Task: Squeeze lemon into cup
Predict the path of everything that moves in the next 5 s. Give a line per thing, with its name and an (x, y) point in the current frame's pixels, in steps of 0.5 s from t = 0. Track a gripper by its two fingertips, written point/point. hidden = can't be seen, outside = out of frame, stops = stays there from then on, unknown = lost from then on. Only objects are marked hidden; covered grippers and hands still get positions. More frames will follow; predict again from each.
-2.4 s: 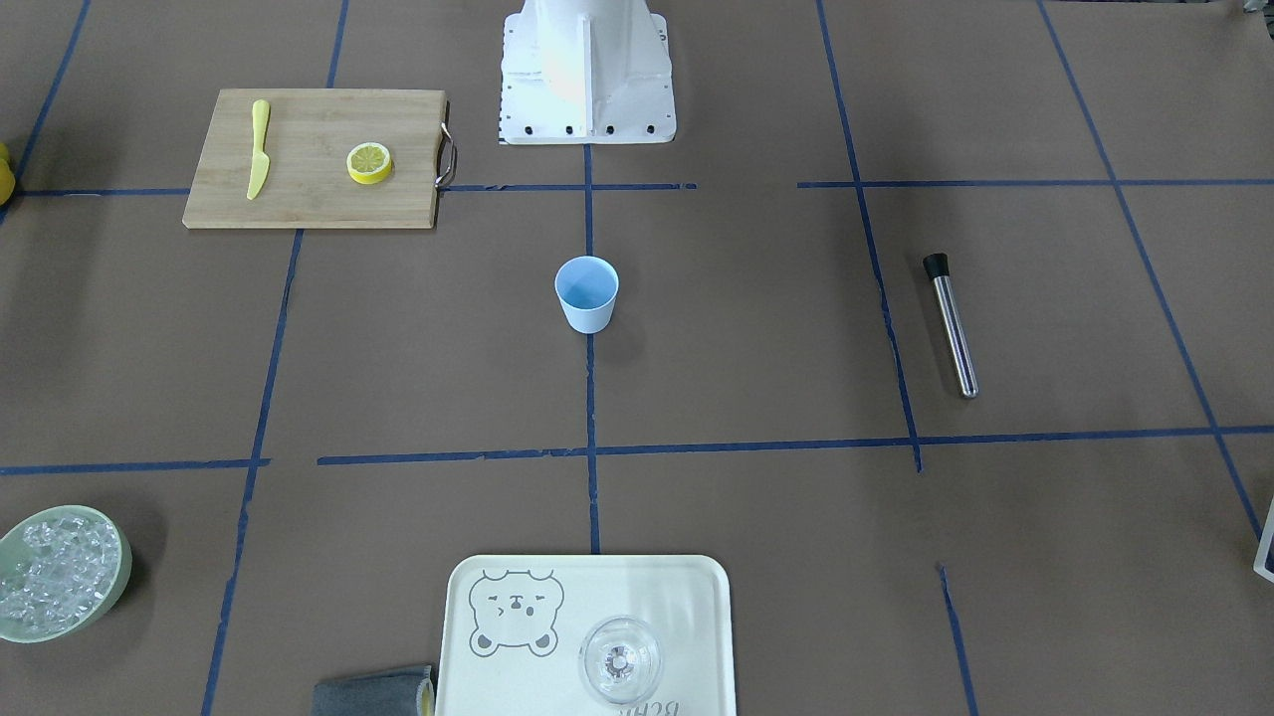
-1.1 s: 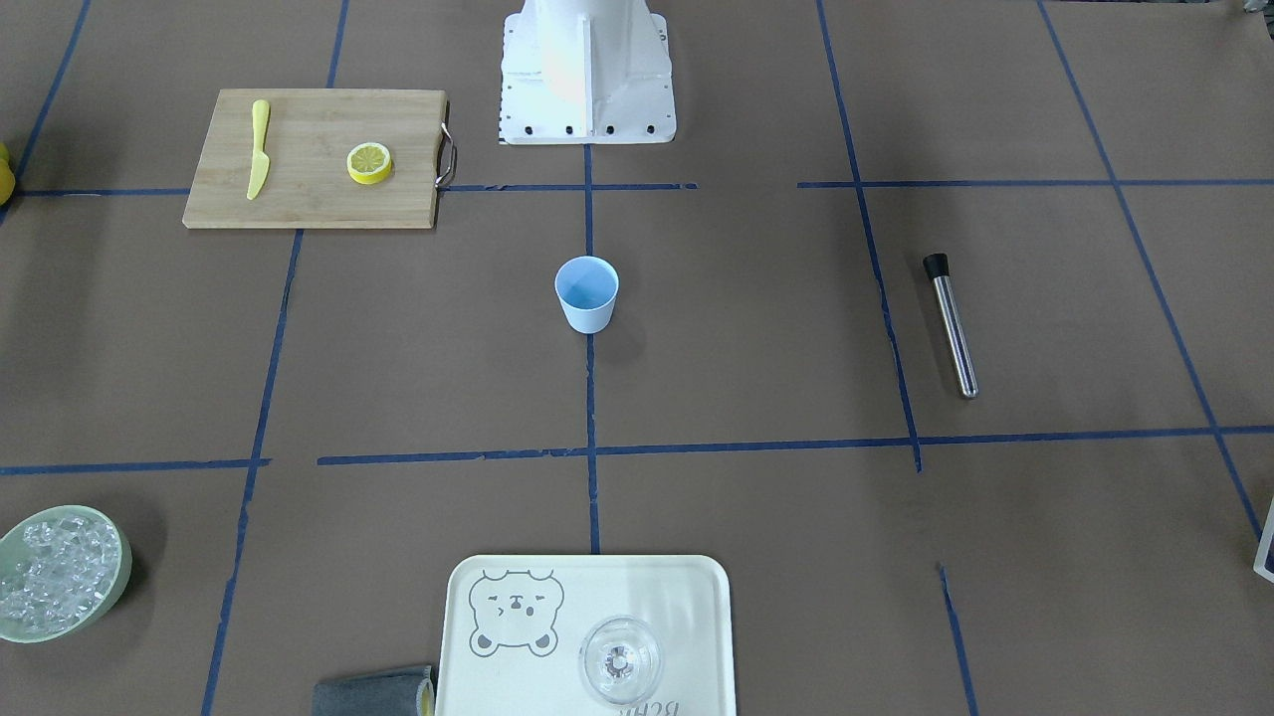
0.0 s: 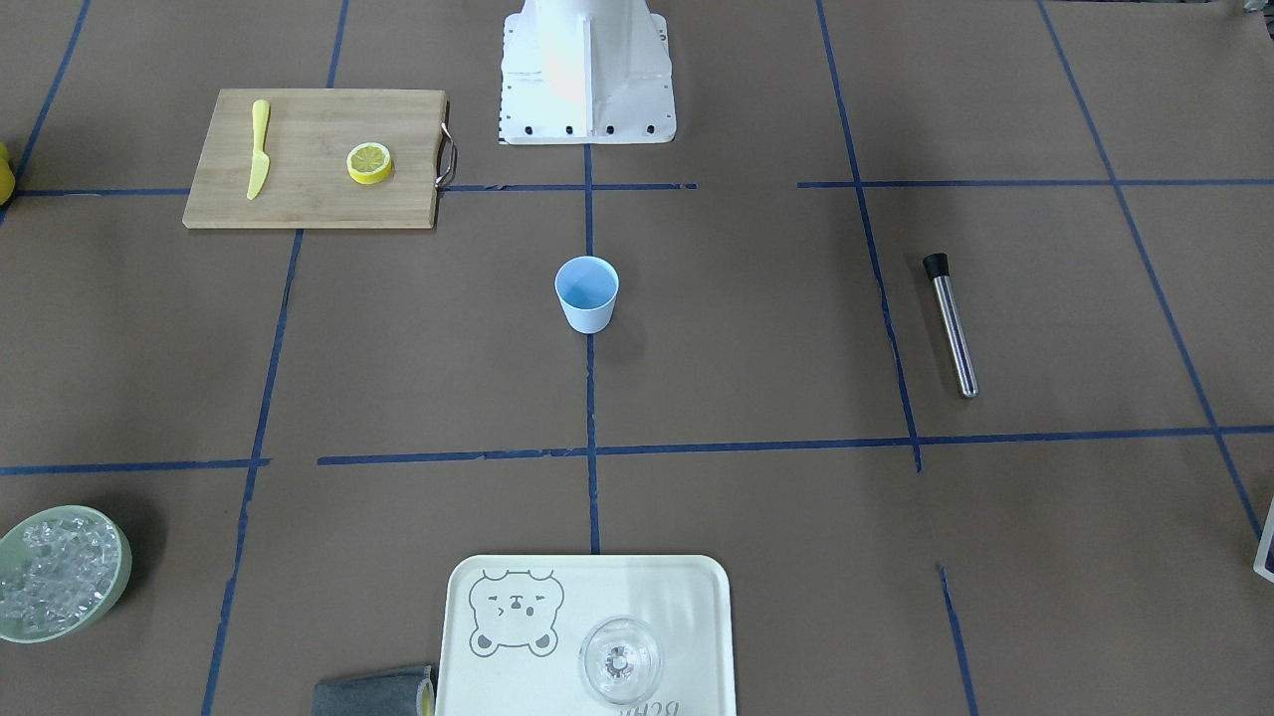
lemon slice: (368, 157) (368, 157) (368, 157) (368, 157) (368, 157) (368, 157) (369, 157) (374, 157) (381, 151) (391, 157) (435, 138)
lemon slice: (368, 163) (368, 163) (368, 163) (368, 163) (368, 163) (368, 163) (371, 163) (375, 163) (387, 160) (408, 168) (447, 193)
robot's right gripper: (59, 237)/outside (254, 213)/(171, 225) (380, 183)/(308, 189) (407, 166)/(341, 169) (404, 163)/(339, 166) (400, 168)/(336, 170) (400, 170)/(339, 172) (399, 172)/(356, 174) (407, 160)/(365, 163) (413, 161)/(374, 164) (445, 161)/(442, 162)

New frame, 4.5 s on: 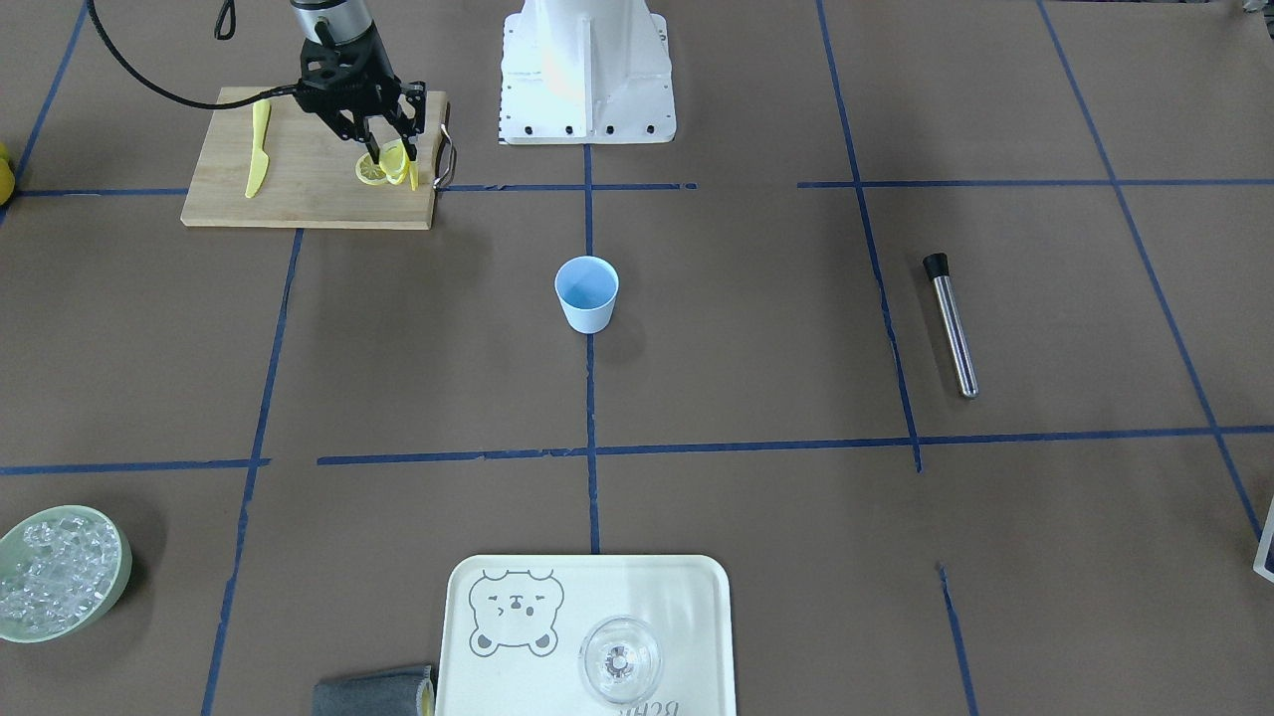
lemon slice: (392, 157) (439, 136) (485, 151) (531, 171) (562, 198) (584, 231) (596, 265) (589, 298) stops
lemon slice: (410, 169) (450, 195) stops
robot's right gripper: (414, 161)/(378, 164) (450, 161)/(446, 161) (506, 163)/(503, 163) (559, 209)/(556, 209) (589, 239)/(586, 239) (587, 273)/(584, 273) (610, 277)/(562, 274) (622, 264)/(546, 262) (519, 278)/(435, 284) (266, 321)/(163, 343) outside

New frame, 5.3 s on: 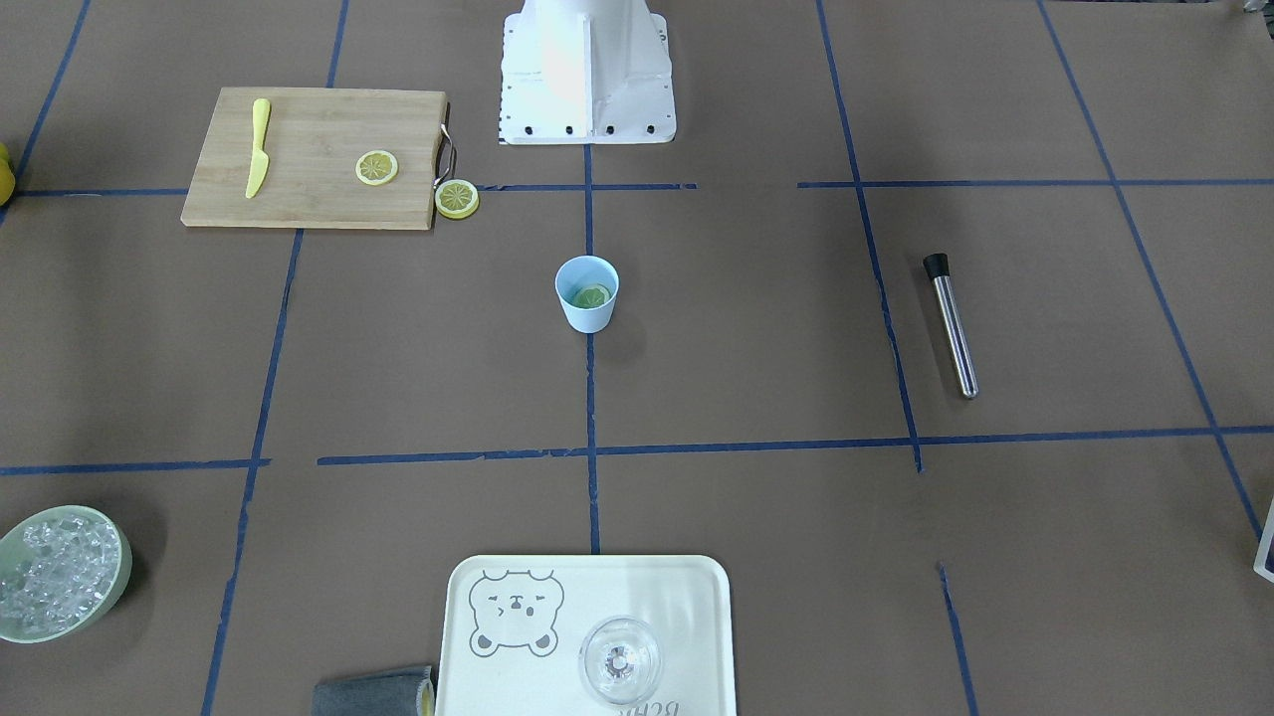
steel muddler with black tip: (952, 324) (952, 324) (952, 324) (952, 324) (952, 324) (952, 324) (952, 324) (950, 324) (940, 324) (931, 324) (858, 340)
robot's left gripper: outside outside/(1234, 238) (1260, 295)/(1173, 258) (1207, 336)/(1123, 290) (1079, 339)/(1007, 310) (1022, 344)/(962, 335) (1010, 354)/(960, 350) (991, 375)/(944, 372) (972, 374)/(935, 371) (961, 374)/(941, 371) (871, 389)/(848, 381)

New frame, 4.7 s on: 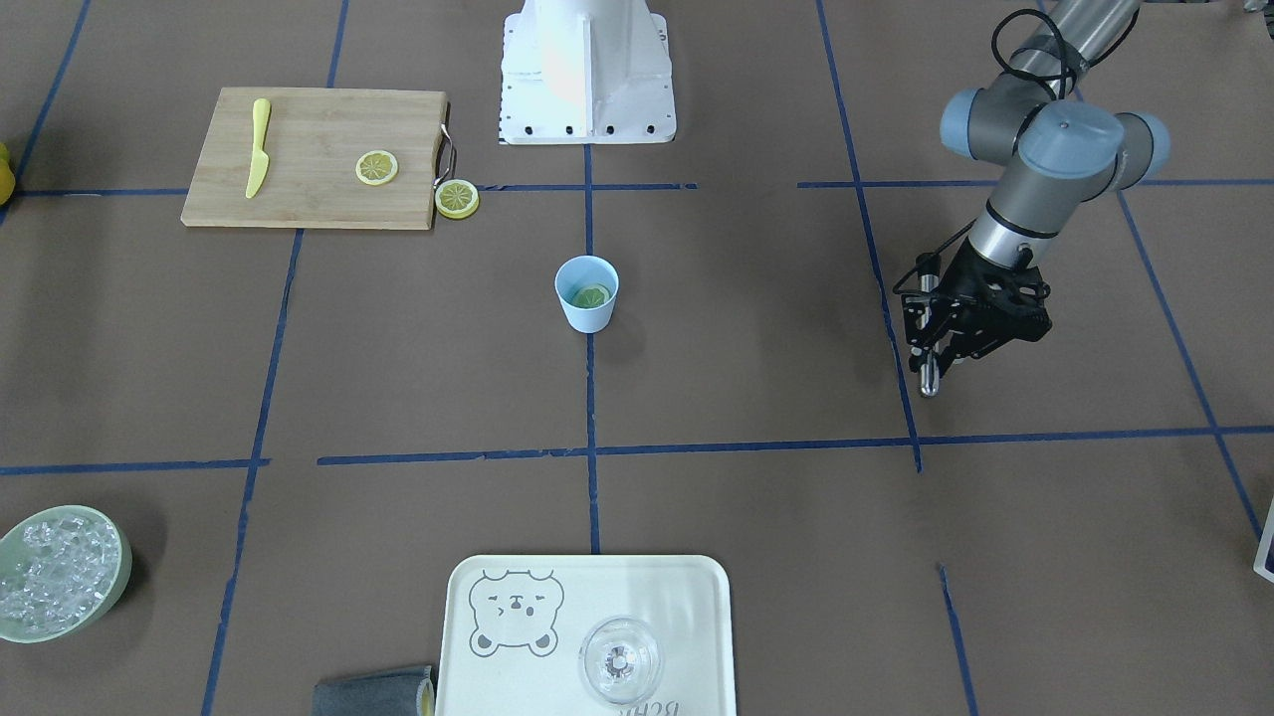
steel muddler with black tip: (928, 324) (818, 325) (711, 286) (630, 268) (584, 276) (570, 287) (567, 297) (556, 254) (630, 256) (757, 288) (881, 318)
robot's left gripper: (944, 375)/(923, 370) (832, 386)/(809, 375) (670, 321)/(649, 304) (590, 283)/(570, 263) (566, 301)/(546, 283) (567, 318)/(548, 302) (559, 315)/(540, 300) (534, 263)/(513, 245) (560, 282)/(538, 265) (710, 345)/(687, 334) (881, 356)/(857, 352)

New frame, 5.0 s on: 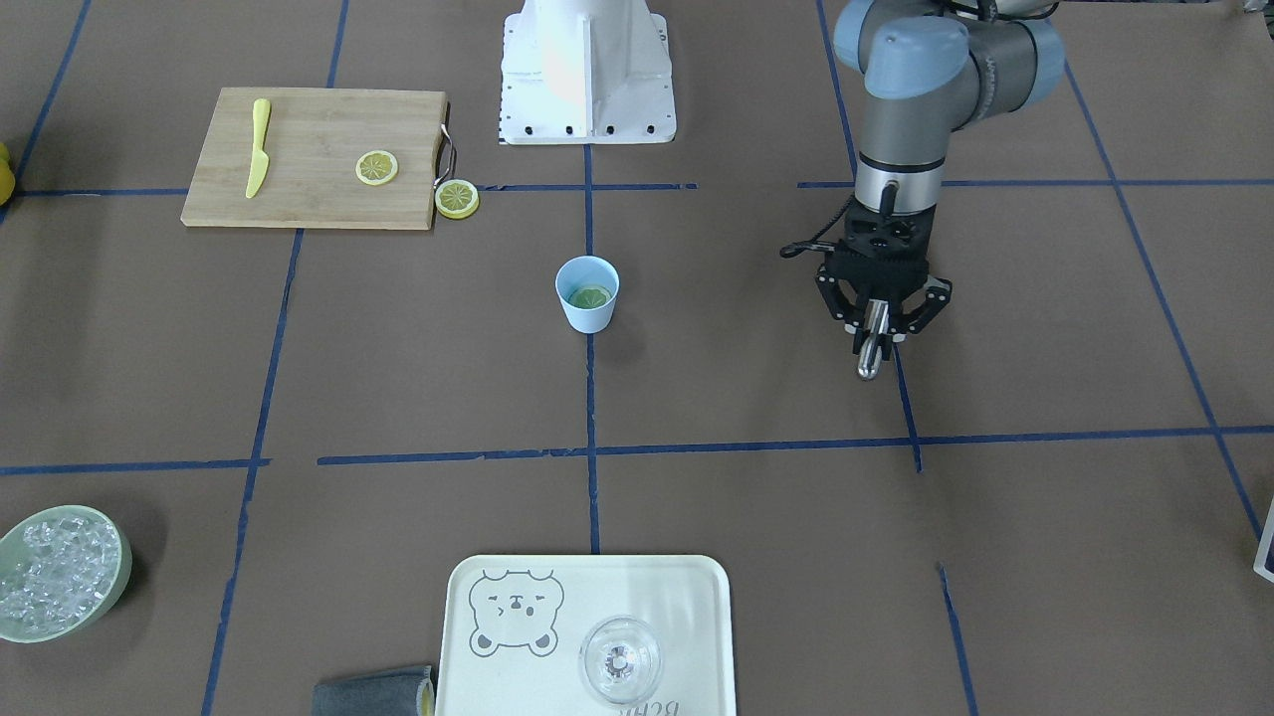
steel muddler with black tip: (878, 318) (943, 320) (964, 322) (978, 325) (991, 326) stops
robot's left gripper: (874, 356)/(850, 351) (955, 361)/(932, 360) (977, 366)/(955, 366) (994, 366)/(950, 367) (1104, 379)/(1016, 363) outside/(1192, 319) outside outside outside outside outside

